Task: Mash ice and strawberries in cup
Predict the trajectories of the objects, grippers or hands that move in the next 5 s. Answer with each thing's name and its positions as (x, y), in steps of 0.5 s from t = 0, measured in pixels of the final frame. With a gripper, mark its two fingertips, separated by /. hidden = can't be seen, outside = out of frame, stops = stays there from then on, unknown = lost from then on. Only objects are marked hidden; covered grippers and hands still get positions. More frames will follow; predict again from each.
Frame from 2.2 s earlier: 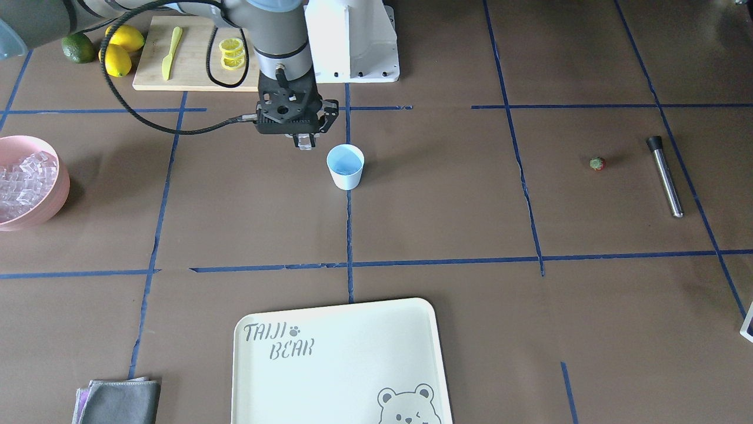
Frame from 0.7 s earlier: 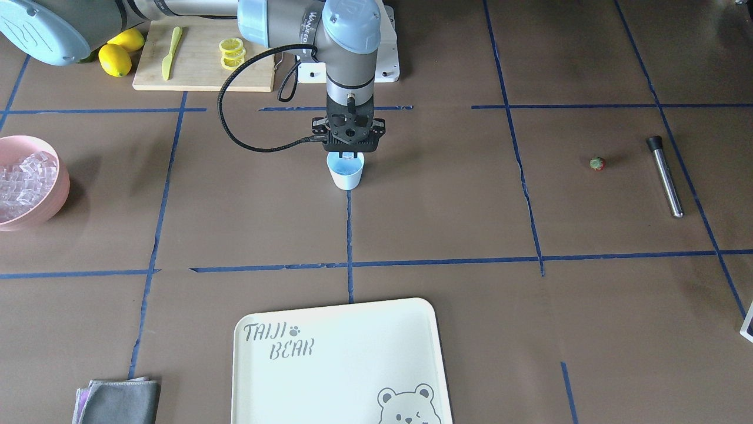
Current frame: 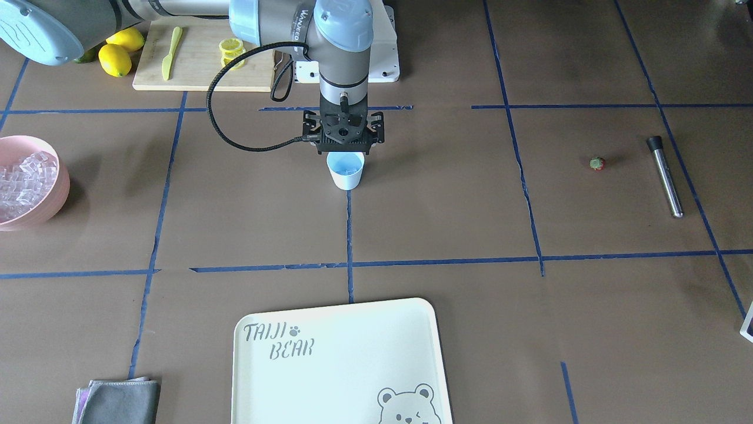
robot's left gripper: outside outside (737, 116)/(696, 112) (671, 139)/(633, 138) (637, 161)/(603, 162) (629, 163)/(595, 165) (625, 161)/(592, 163) (617, 162)/(584, 164) (614, 164)/(582, 166) (606, 167)/(589, 168) (602, 165)/(589, 165)
robot's right gripper: (366, 157)/(323, 156) (322, 163)/(272, 162) (178, 179)/(117, 187) (18, 181)/outside outside outside outside stops

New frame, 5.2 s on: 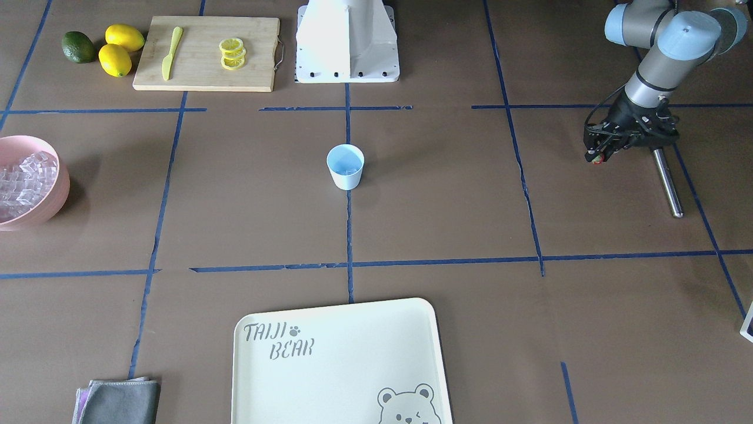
red strawberry: (597, 158) (532, 153) (467, 149) (402, 144) hidden hidden (340, 170) stops
robot's left gripper: (600, 161)/(587, 162) (570, 145)/(555, 146) (474, 134)/(458, 136) (408, 145)/(393, 147) (363, 149)/(347, 150) (351, 159)/(336, 160) (353, 158)/(326, 160) (364, 155)/(321, 157) (445, 153)/(401, 153) (585, 161)/(538, 158) (717, 167)/(670, 164)

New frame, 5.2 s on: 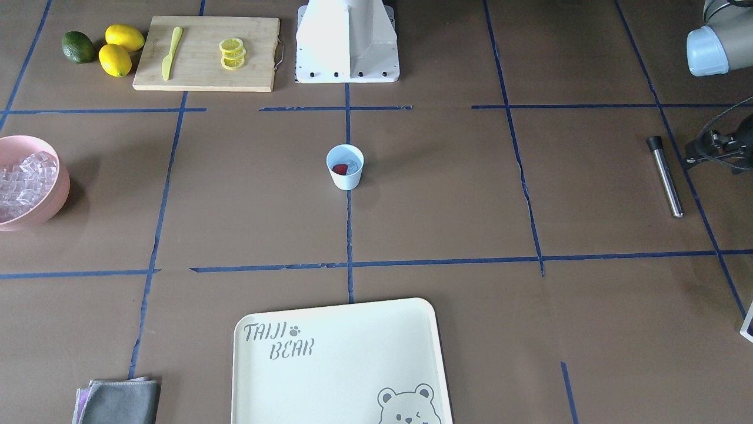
steel muddler with black tip: (665, 175) (665, 175) (665, 175) (665, 175) (665, 175) (665, 175) (660, 175) (649, 174) (638, 174) (607, 170) (542, 162)
robot's left gripper: (731, 170)/(685, 167) (732, 184)/(694, 185) (696, 194)/(660, 197) (694, 194)/(659, 197) (693, 194)/(660, 197) (684, 196)/(658, 198) (677, 197)/(661, 198) (669, 198)/(658, 198) (646, 196)/(634, 192) (603, 196)/(587, 188) (503, 168)/(488, 158)

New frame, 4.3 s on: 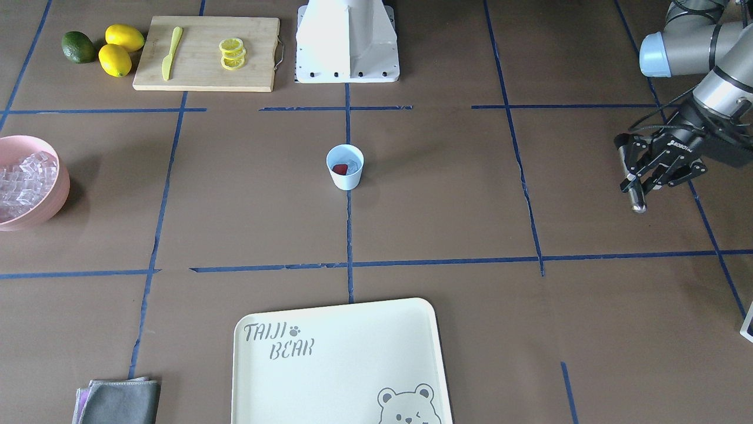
steel muddler with black tip: (631, 173) (565, 165) (500, 156) (435, 148) (386, 137) (369, 135) (357, 134) (346, 133) (342, 138) (341, 145) (342, 147)
robot's left gripper: (628, 199)/(613, 193) (538, 178)/(522, 169) (474, 155)/(459, 143) (437, 148)/(421, 136) (389, 145)/(375, 134) (360, 130)/(348, 118) (345, 131)/(335, 119) (343, 134)/(333, 123) (341, 142)/(331, 130) (339, 149)/(329, 137) (340, 153)/(330, 142)

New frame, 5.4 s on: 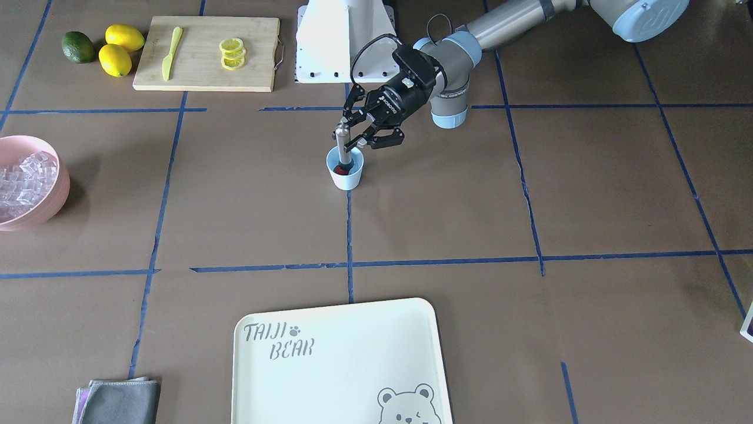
steel muddler with black tip: (344, 148) (389, 159) (435, 170) (481, 181) (552, 173) (621, 167) (670, 165) (679, 168) (689, 171) (680, 173) (670, 176)
robot's left gripper: (341, 153)/(331, 142) (351, 131)/(340, 119) (382, 141)/(370, 127) (486, 202)/(475, 190) (560, 206)/(552, 202) (633, 190)/(626, 189) (681, 189)/(672, 188) (710, 193)/(698, 193) (701, 193)/(689, 193) (683, 192)/(672, 192) (681, 196)/(668, 196)

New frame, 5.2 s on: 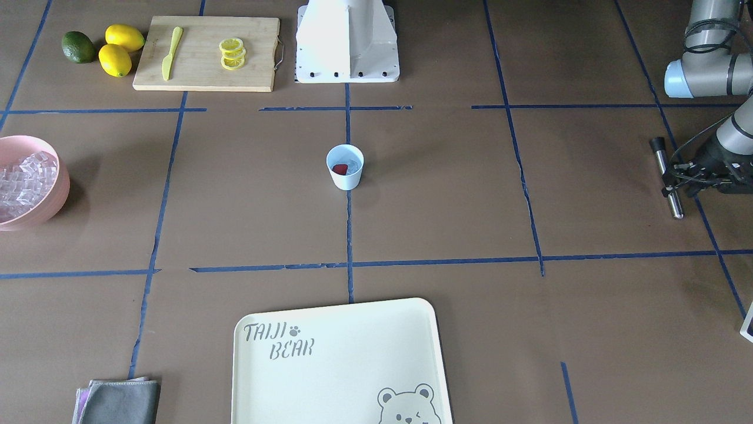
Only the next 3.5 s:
robot's left gripper: (687, 196)/(664, 196) (693, 191)/(656, 188) (746, 176)/(704, 169) outside outside stops

